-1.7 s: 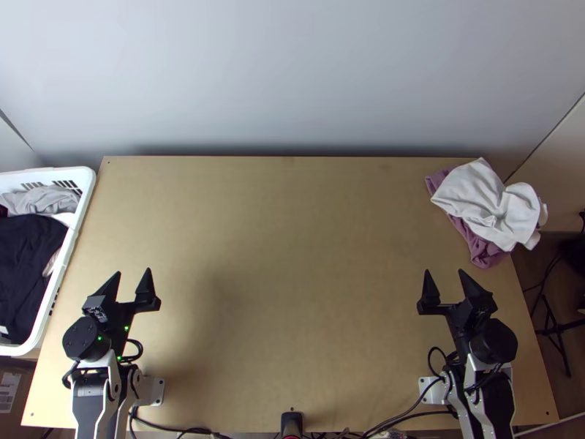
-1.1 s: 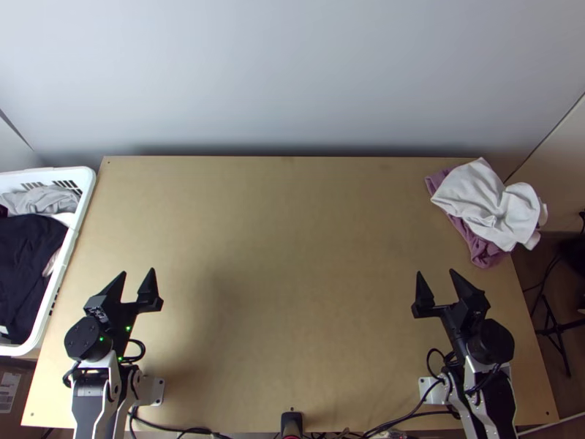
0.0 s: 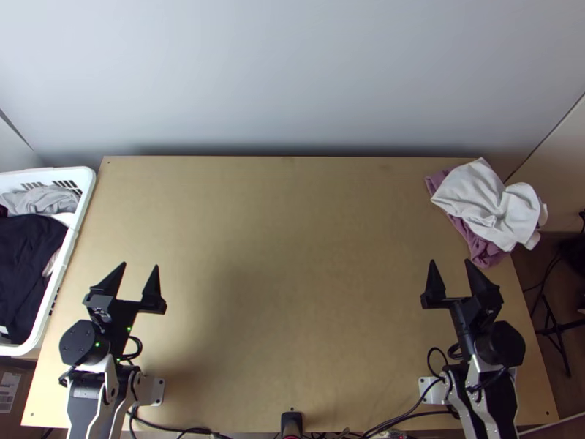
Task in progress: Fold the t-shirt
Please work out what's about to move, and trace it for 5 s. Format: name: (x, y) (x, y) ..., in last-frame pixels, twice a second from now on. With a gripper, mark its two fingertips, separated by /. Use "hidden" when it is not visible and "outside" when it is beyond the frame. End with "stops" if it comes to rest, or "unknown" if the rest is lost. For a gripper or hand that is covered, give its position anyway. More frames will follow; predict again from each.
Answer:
dark navy t-shirt: (20, 270) (20, 270) (20, 270) (20, 270) (20, 270) (20, 270) (20, 270) (20, 270) (18, 271) (11, 262) (16, 253)
cream white garment: (50, 242) hidden hidden (50, 242) (50, 242) (50, 242) (50, 242) (50, 242) (47, 242) (38, 238) (33, 239)
robot's left gripper: (126, 263)/(160, 266) (99, 233)/(137, 233) (63, 161)/(107, 159) (83, 113)/(123, 112) (59, 138)/(95, 131) outside/(29, 182) outside/(15, 217) (7, 256)/(32, 243) (24, 263)/(25, 263) outside outside
robot's right gripper: (429, 260)/(465, 259) (439, 212)/(479, 213) (452, 132)/(497, 133) (437, 106)/(481, 106) (418, 125)/(459, 124) (405, 152)/(444, 150) (411, 161)/(451, 159) (413, 162)/(454, 159) (412, 166)/(453, 164) (408, 177)/(448, 174) (409, 180)/(448, 177)

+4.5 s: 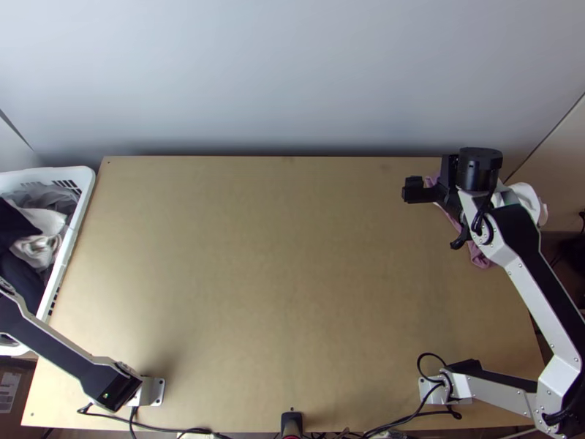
dark navy t-shirt: (11, 262) (16, 253) (20, 245) (22, 246) (24, 246) (33, 240) (68, 229) (133, 255) (197, 280) (223, 287) (227, 287)
cream white garment: (38, 238) (33, 239) (28, 241) (27, 235) (25, 230) (30, 228) (65, 235) (89, 250) (112, 265) (124, 272) (126, 273)
robot's left gripper: outside outside outside outside outside outside (62, 183)/(63, 183) (178, 244)/(179, 244) (239, 270)/(239, 270) (262, 267)/(285, 277) (179, 227)/(211, 236)
robot's right gripper: (408, 177)/(448, 174) (409, 180)/(448, 177) (409, 179)/(449, 175) (409, 178)/(450, 175) (408, 185)/(448, 182) (406, 191)/(445, 187) (405, 195)/(444, 191) (405, 199)/(444, 196) (406, 205)/(444, 201) (412, 211)/(450, 209) (411, 209)/(449, 207)

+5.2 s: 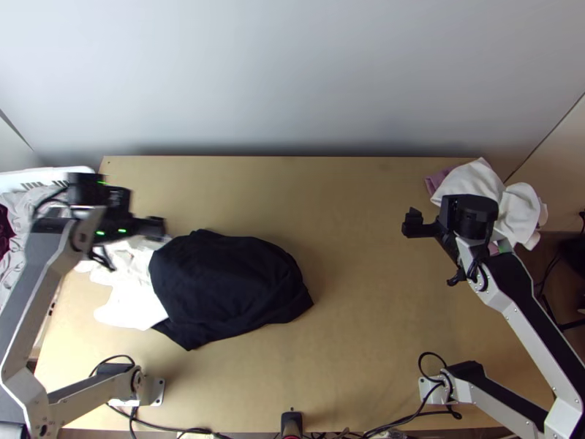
dark navy t-shirt: (227, 287) (227, 287) (227, 287) (227, 287) (166, 261) (120, 248) (108, 255) (108, 262) (110, 266) stops
cream white garment: (126, 273) (126, 273) (126, 273) (126, 273) (70, 234) (28, 214) (15, 237) (12, 260) (13, 274) stops
robot's left gripper: (132, 221)/(165, 226) (89, 238)/(122, 234) (107, 242)/(138, 239) (126, 239)/(126, 239) (10, 172)/(10, 172) outside outside outside outside outside outside
robot's right gripper: (408, 208)/(446, 206) (404, 206)/(442, 203) (404, 205)/(442, 202) (405, 203)/(443, 200) (404, 202)/(442, 200) (404, 202)/(442, 199) (402, 201)/(439, 199) (399, 199)/(436, 196) (398, 201)/(435, 198) (397, 202)/(434, 198) (394, 204)/(431, 200)

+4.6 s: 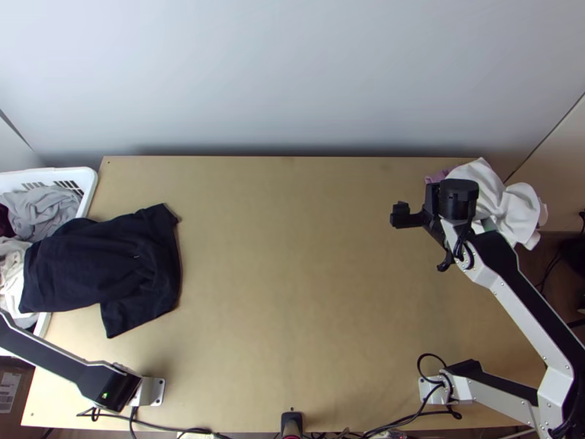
dark navy t-shirt: (111, 267) (111, 267) (111, 267) (111, 267) (112, 267) (110, 256) (109, 245) (119, 194) (163, 145) (210, 153) (238, 157)
cream white garment: (15, 277) (15, 277) (15, 277) (15, 277) (15, 277) (20, 278) (25, 279) (29, 273) stops
robot's left gripper: outside/(4, 252) outside (15, 267)/(30, 245) (35, 296)/(59, 278) (47, 287)/(54, 284) (39, 271)/(40, 271) (45, 206)/(45, 206) (53, 118)/(53, 118) (90, 40)/(90, 40) (186, 28)/(186, 28) (235, 49)/(235, 49)
robot's right gripper: (396, 202)/(433, 198) (393, 204)/(430, 200) (384, 212)/(420, 205) (378, 208)/(414, 200) (378, 207)/(414, 199) (379, 207)/(415, 199) (384, 211)/(420, 203) (373, 236)/(408, 228) (346, 264)/(377, 251) (313, 265)/(342, 248) (303, 264)/(332, 245)

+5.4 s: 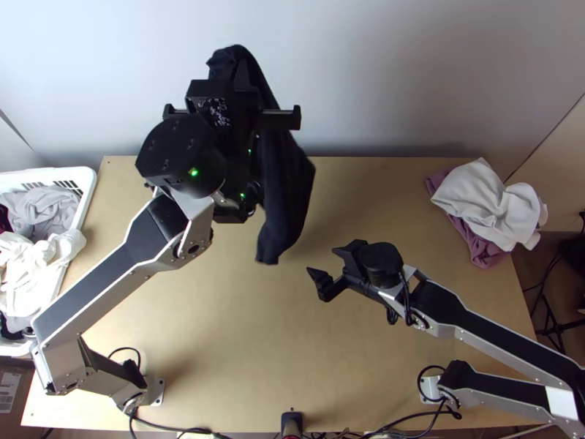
dark navy t-shirt: (261, 160) (272, 165) (281, 160) (274, 160) (262, 160) (250, 161) (241, 163) (254, 177) (301, 213) (323, 207) (345, 202)
robot's left gripper: (247, 50)/(248, 50) (259, 56)/(260, 56) (269, 63)/(270, 63) (254, 48)/(255, 48) (239, 42)/(240, 42) (212, 37)/(213, 37) (192, 42)/(193, 42) (168, 80)/(173, 80) (152, 136)/(199, 138) (155, 164)/(203, 171) (216, 208)/(250, 222)
robot's right gripper: (303, 270)/(331, 250) (286, 278)/(313, 254) (273, 272)/(300, 250) (269, 266)/(296, 248) (276, 250)/(280, 248) (293, 243)/(293, 243) (307, 236)/(307, 236) (352, 189)/(352, 189) (388, 124)/(388, 124) (409, 62)/(409, 62) (414, 57)/(414, 57)

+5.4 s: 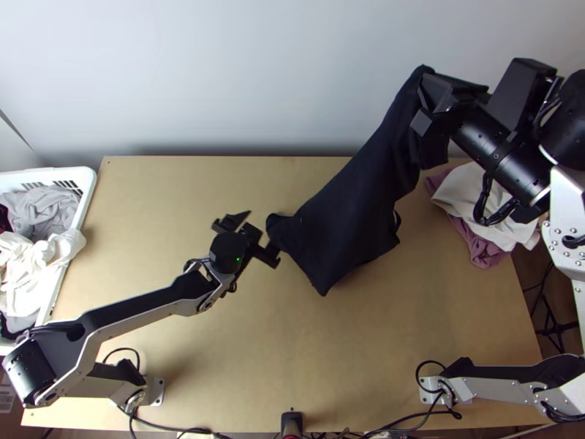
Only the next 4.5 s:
dark navy t-shirt: (362, 198) (364, 201) (365, 200) (372, 192) (365, 167) (331, 128) (391, 138) (435, 160) (376, 153) (380, 157)
robot's left gripper: (252, 210)/(279, 229) (290, 245)/(304, 276) (334, 260)/(342, 291) (335, 237)/(335, 237) (306, 178)/(306, 178) (187, 62)/(187, 62) (181, 148)/(216, 150) (239, 196)/(273, 213) (288, 233)/(319, 256) (320, 216)/(350, 232)
robot's right gripper: (412, 69)/(412, 69) (420, 76)/(420, 76) (424, 77)/(424, 77) (426, 79)/(426, 79) (430, 73)/(430, 73) (434, 58)/(435, 58) (440, 40)/(440, 40) (437, 26)/(438, 26) (431, 14)/(431, 14) (426, 24)/(426, 24)

